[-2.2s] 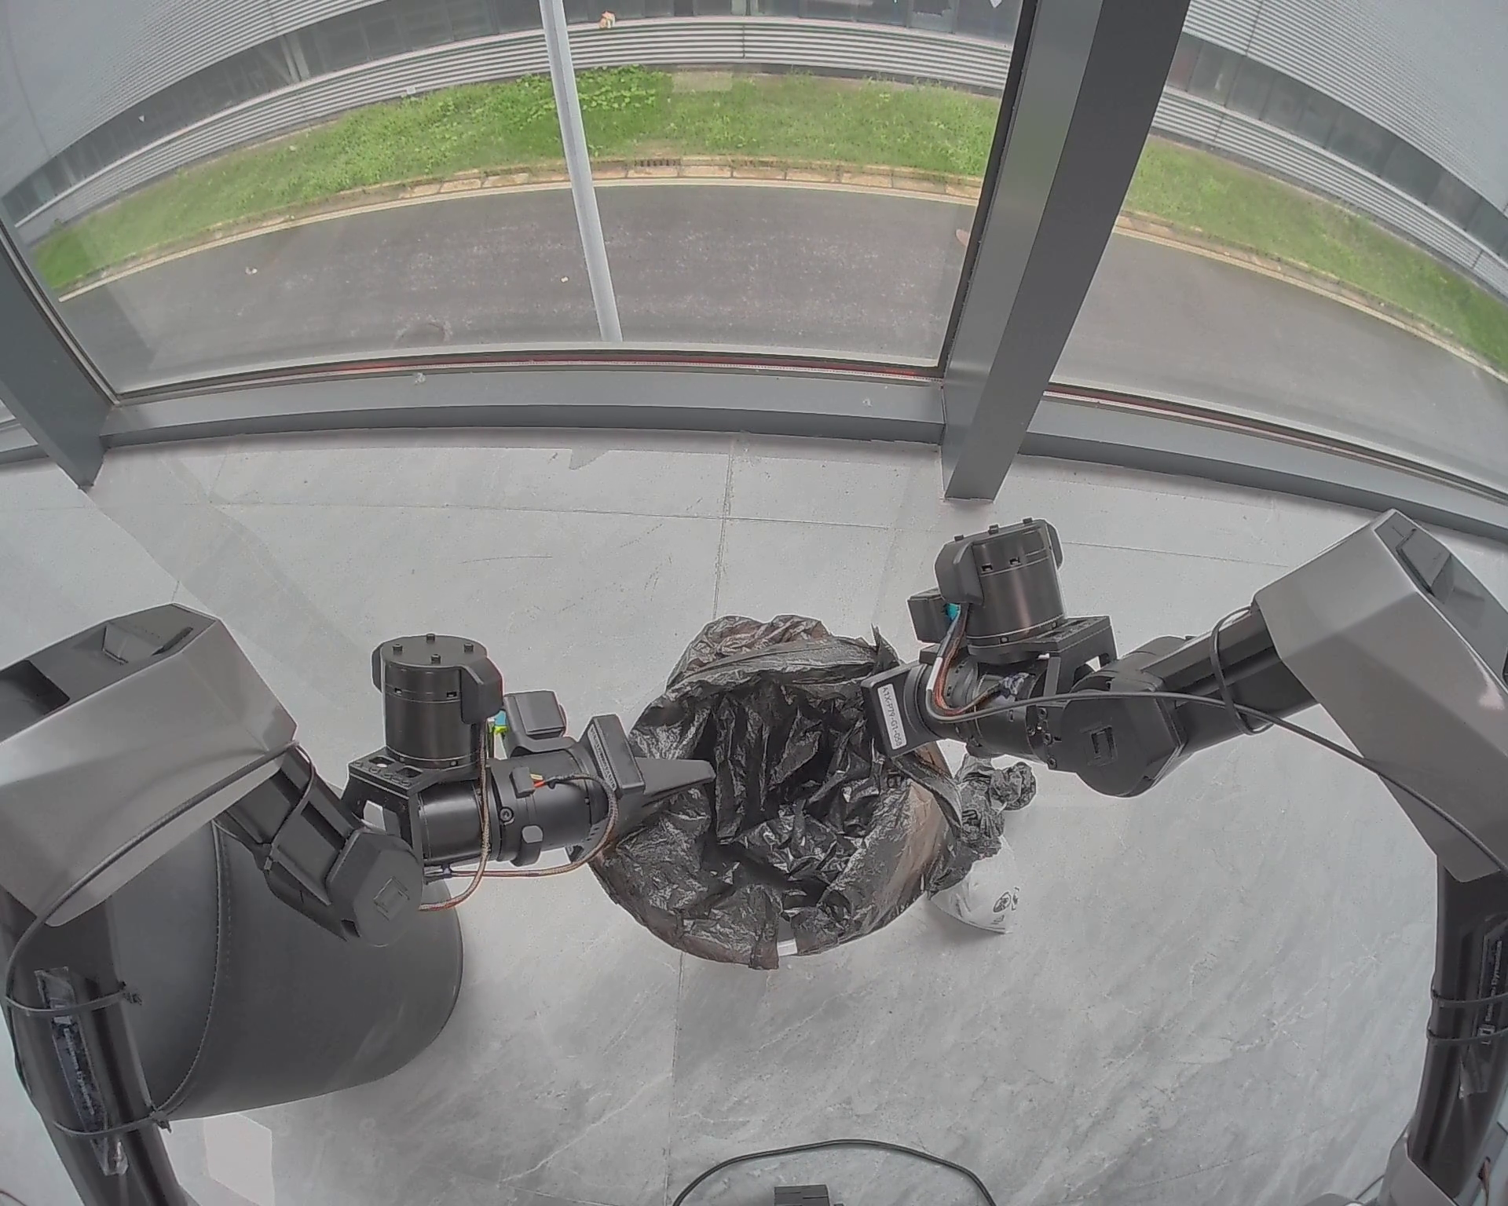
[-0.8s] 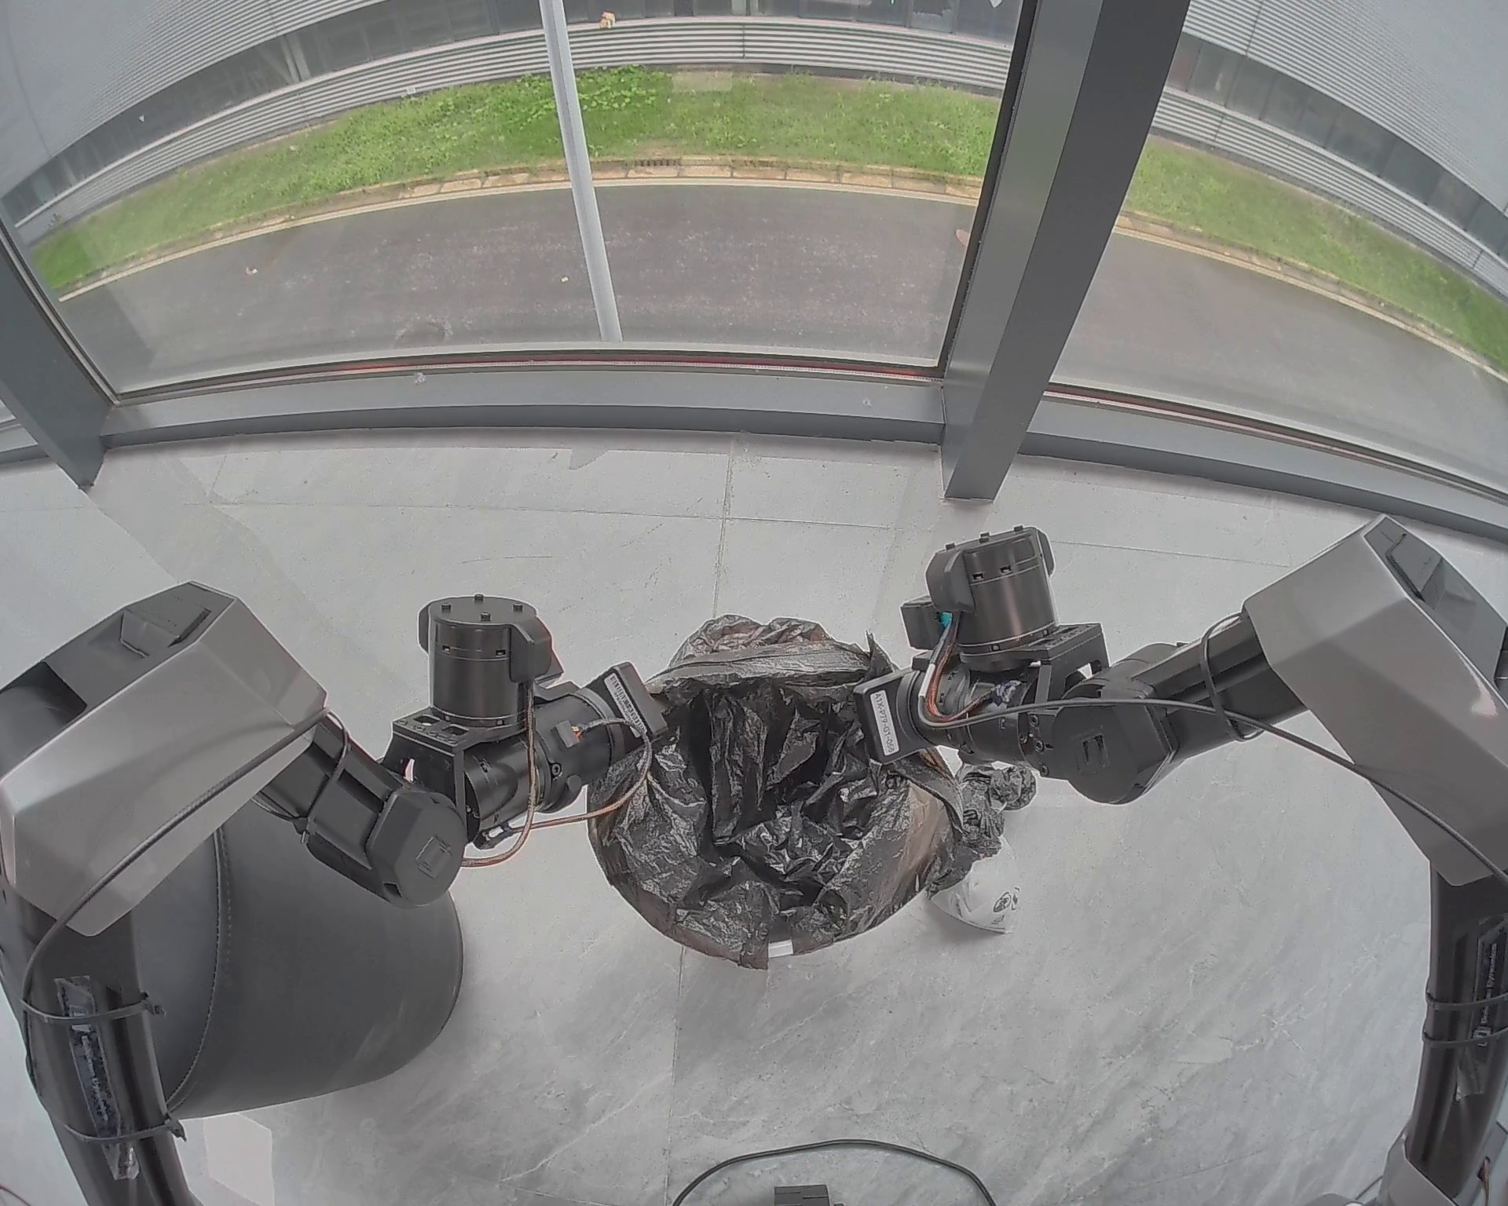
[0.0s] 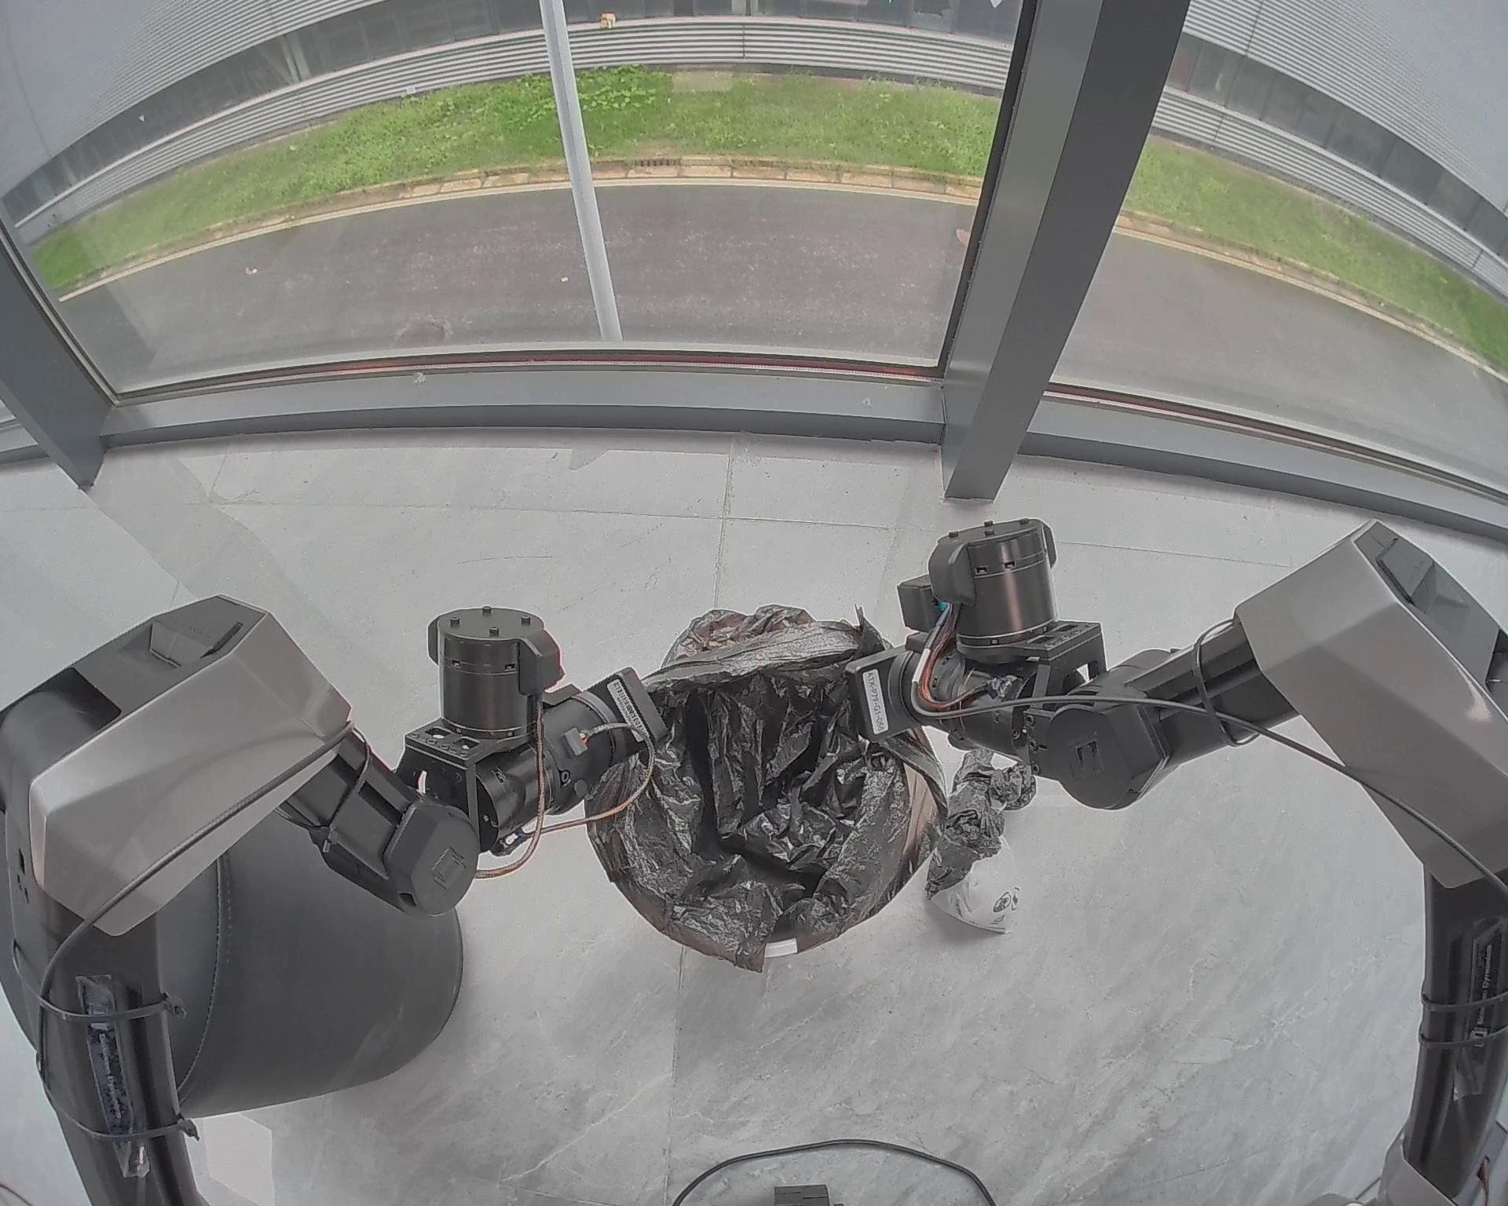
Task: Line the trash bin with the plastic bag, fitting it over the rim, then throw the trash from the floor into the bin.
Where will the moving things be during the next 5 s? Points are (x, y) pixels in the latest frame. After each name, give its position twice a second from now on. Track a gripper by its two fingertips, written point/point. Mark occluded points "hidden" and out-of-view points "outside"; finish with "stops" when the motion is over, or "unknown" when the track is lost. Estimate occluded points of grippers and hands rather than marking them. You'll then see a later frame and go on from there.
round trash bin: (766, 796) (766, 794) (763, 794) (763, 794) (763, 794) (759, 798) (742, 803) stops
black plastic bin liner: (766, 784) (766, 787) (761, 787) (759, 784) (761, 789) (756, 794) (742, 801) stops
robot's left gripper: (654, 696)/(658, 695) (653, 695)/(657, 694) (656, 697)/(660, 695) (654, 693)/(658, 691) (656, 696)/(660, 694) (654, 698)/(658, 696) (651, 711)/(654, 709) (644, 725)/(648, 723) (643, 700)/(647, 698) (653, 678)/(657, 676) (664, 678)/(668, 676)
robot's right gripper: (871, 659)/(875, 658) (853, 672)/(893, 658) (814, 668)/(924, 631) (779, 638)/(890, 603) (802, 638)/(908, 610) (823, 644)/(924, 619) (824, 658)/(924, 632) (827, 656)/(927, 631) (827, 650)/(930, 623) (796, 633)/(907, 605) (794, 644)/(907, 622)

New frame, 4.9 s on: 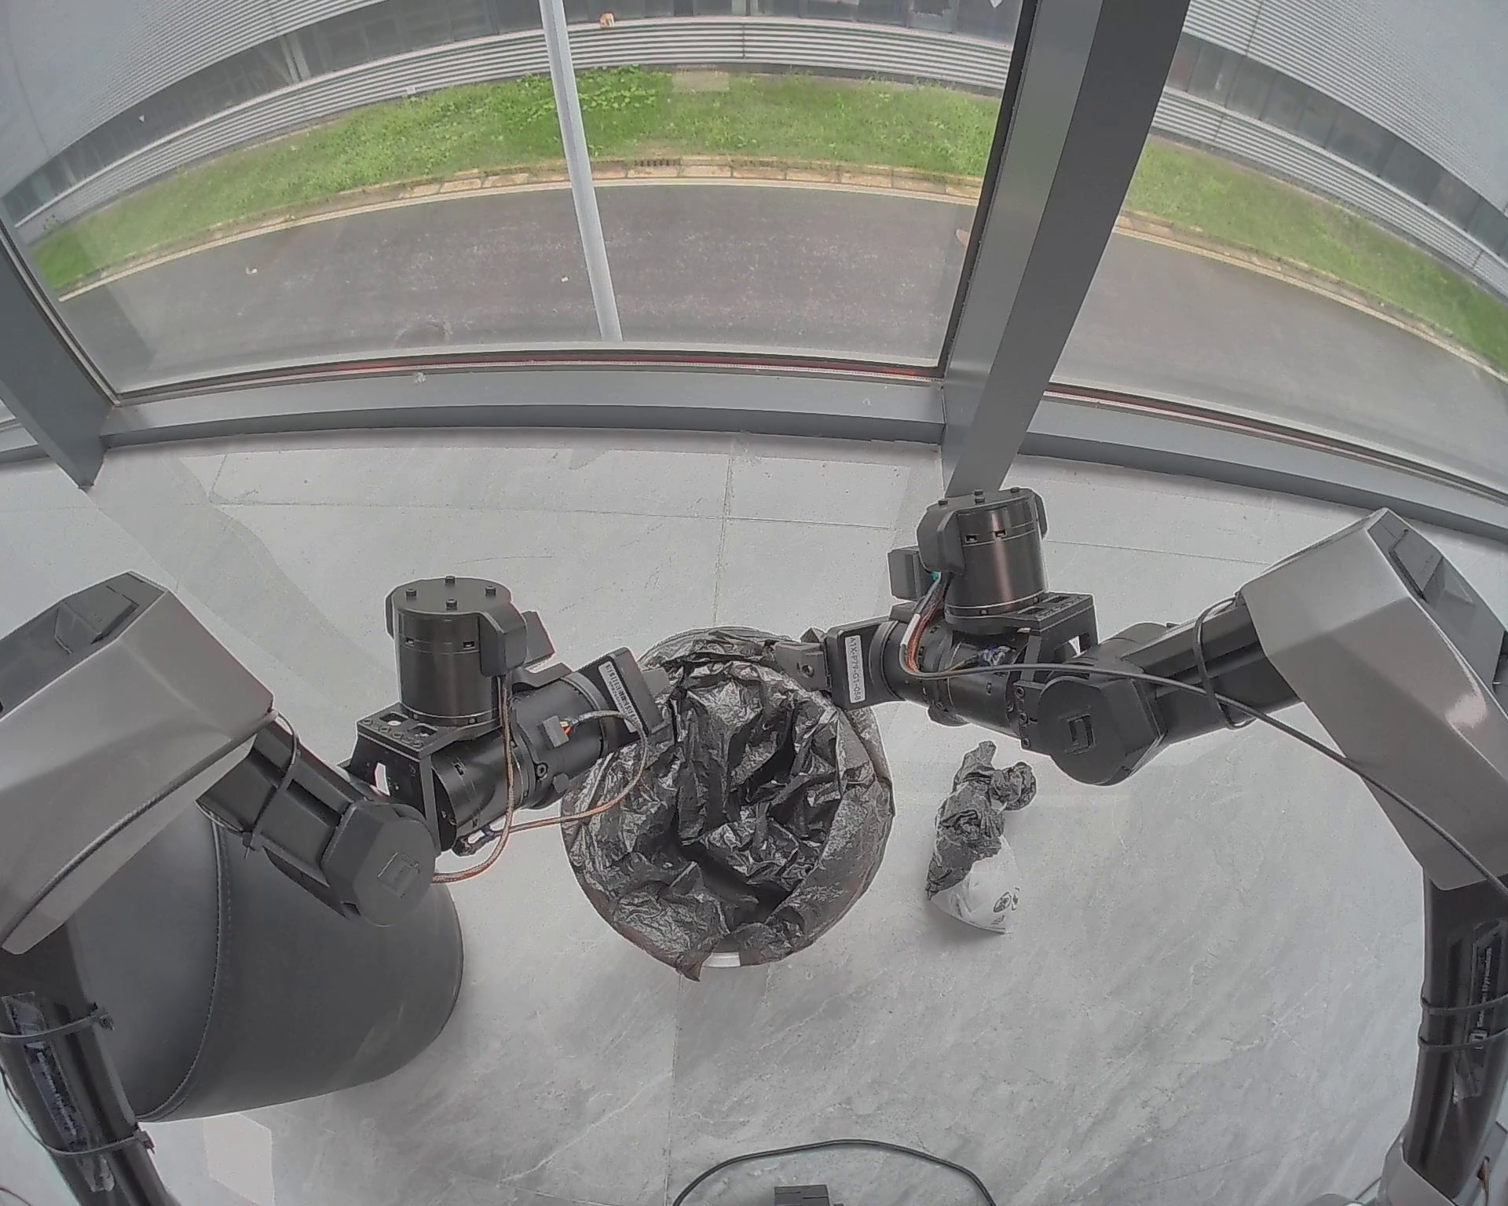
round trash bin: (730, 803) (725, 804) (698, 809) (693, 810) (693, 810) (693, 810) (693, 810) (693, 822) (692, 837) stops
black plastic bin liner: (730, 798) (725, 800) (698, 807) (693, 808) (691, 810) (690, 805) (690, 806) (690, 819) (690, 834) stops
crumpled black and white trash: (978, 843) (974, 844) (954, 849) (950, 850) (950, 850) (950, 847) (950, 848) (951, 857) (952, 868) stops
robot's left gripper: (663, 678)/(666, 676) (664, 680)/(668, 678) (671, 695)/(676, 693) (616, 702)/(717, 661) (614, 689)/(709, 652) (622, 666)/(699, 607) (615, 664)/(684, 600) (605, 664)/(674, 599) (601, 668)/(671, 602) (630, 735)/(706, 670) (634, 715)/(703, 652)

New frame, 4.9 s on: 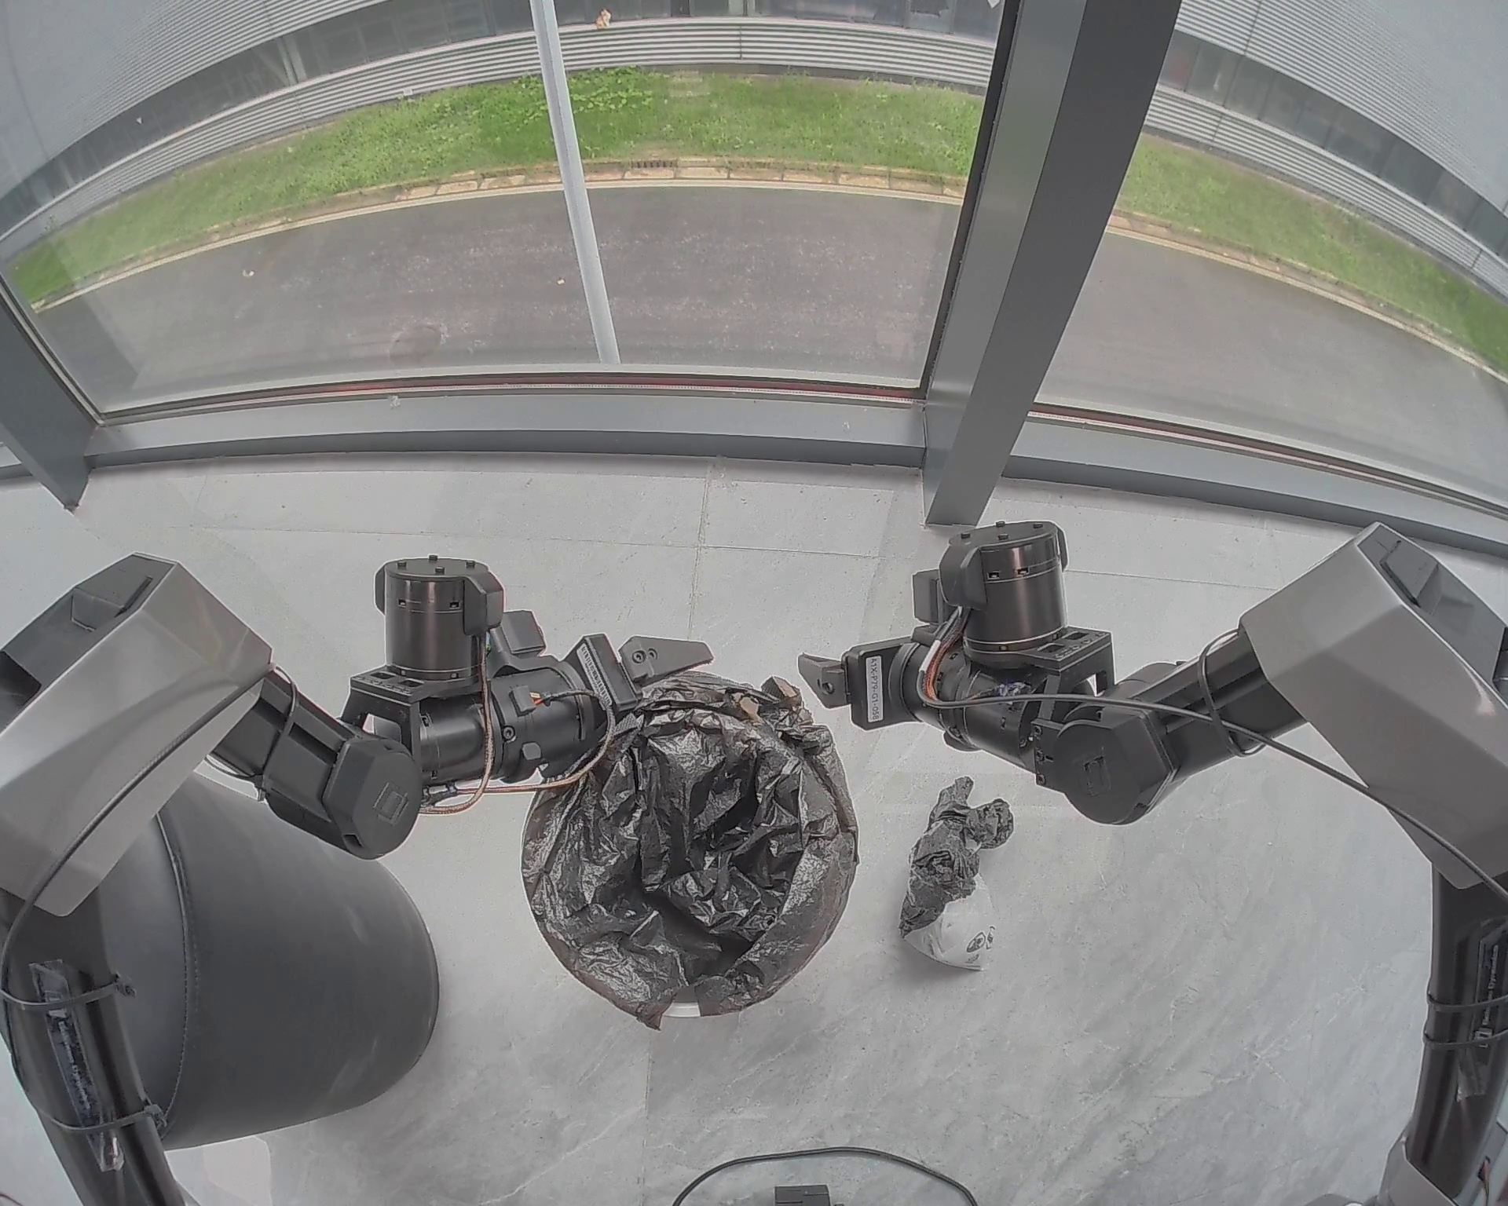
round trash bin: (690, 848) (690, 848) (690, 850) (692, 860) (698, 877) (703, 872) (716, 856) (745, 834) (775, 820) (803, 834) (803, 838)
black plastic bin liner: (690, 846) (690, 846) (688, 850) (690, 860) (696, 877) (700, 870) (714, 854) (744, 834) (775, 820) (801, 831) (801, 836)
crumpled black and white trash: (952, 876) (952, 876) (952, 876) (952, 876) (952, 876) (952, 870) (960, 858) (979, 844) (1000, 832) (1025, 833) (1025, 836)
robot's left gripper: (638, 716)/(708, 653) (617, 701)/(684, 637) (617, 709)/(681, 648) (613, 735)/(677, 675) (591, 779)/(664, 717) (565, 828)/(666, 794) (570, 840)/(671, 809) (565, 829)/(661, 795) (565, 843)/(659, 810) (567, 846)/(661, 815) (562, 830)/(654, 797)
robot's right gripper: (810, 660)/(924, 640) (810, 665)/(923, 644) (810, 670)/(922, 649) (809, 674)/(922, 653) (843, 709)/(953, 690) (899, 745)/(1007, 744) (898, 747)/(1006, 746) (910, 743)/(1015, 742) (942, 758)/(1043, 758) (1018, 779)/(1114, 784) (1031, 778)/(1119, 786)

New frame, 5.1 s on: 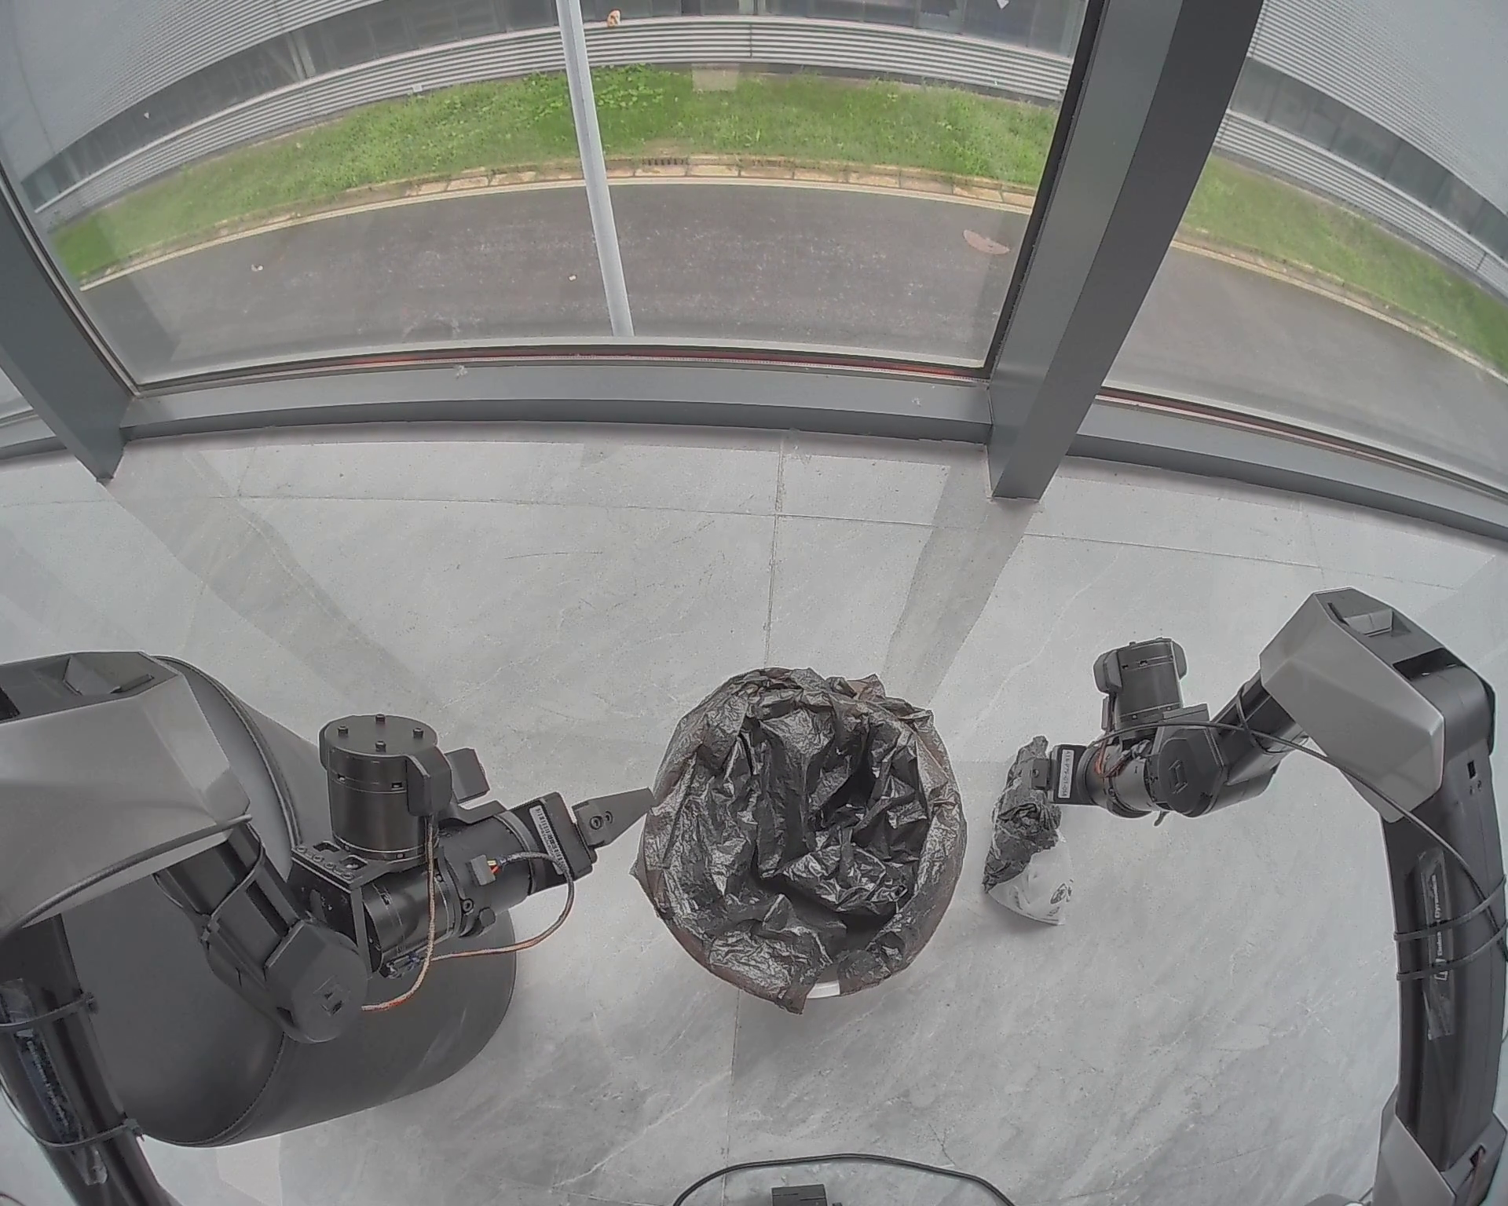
crumpled black and white trash: (1025, 836) (1025, 839) (1025, 839) (1025, 839) (1025, 841) (1034, 843) (1023, 798) (925, 701) (815, 744) (782, 823) (790, 840)
robot's right gripper: (1030, 776)/(1116, 782) (1015, 784)/(1100, 788) (994, 781)/(1079, 783) (990, 800)/(1075, 801) (989, 804)/(1074, 805) (1029, 804)/(1036, 804) (1017, 746)/(1024, 746) (989, 561)/(1000, 562) (777, 691)/(789, 693) (694, 738)/(804, 750) (690, 731)/(827, 750)

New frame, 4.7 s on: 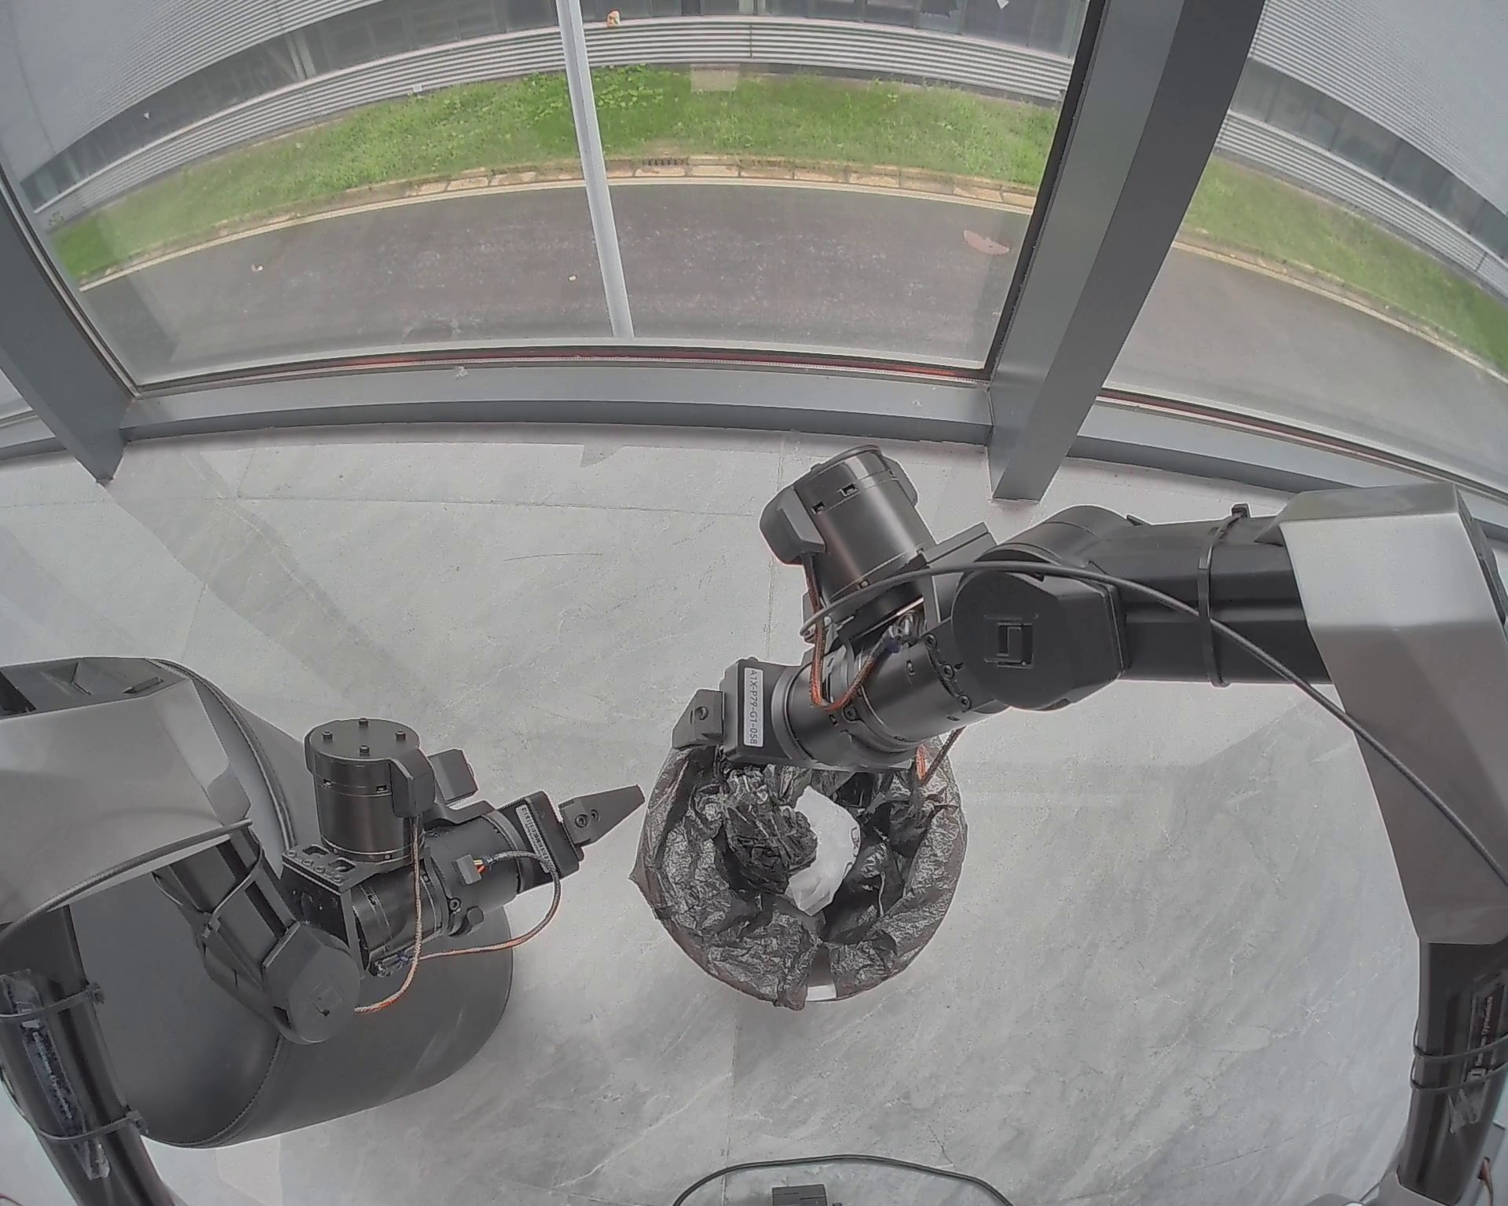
robot's left gripper: (549, 831)/(633, 796) (549, 831)/(633, 796) (548, 830)/(633, 794) (550, 833)/(634, 798) (552, 835)/(636, 801) (552, 836)/(637, 802) (552, 837)/(637, 803) (553, 838)/(638, 804) (554, 830)/(638, 796) (557, 810)/(642, 779) (453, 730)/(549, 687)
robot's right gripper: (684, 740)/(819, 754) (684, 697)/(824, 725) (618, 735)/(743, 758) (652, 803)/(767, 819) (695, 802)/(802, 820) (698, 818)/(803, 834) (705, 820)/(809, 837) (706, 819)/(810, 836) (729, 760)/(849, 787) (769, 658)/(906, 693) (856, 555)/(997, 591)

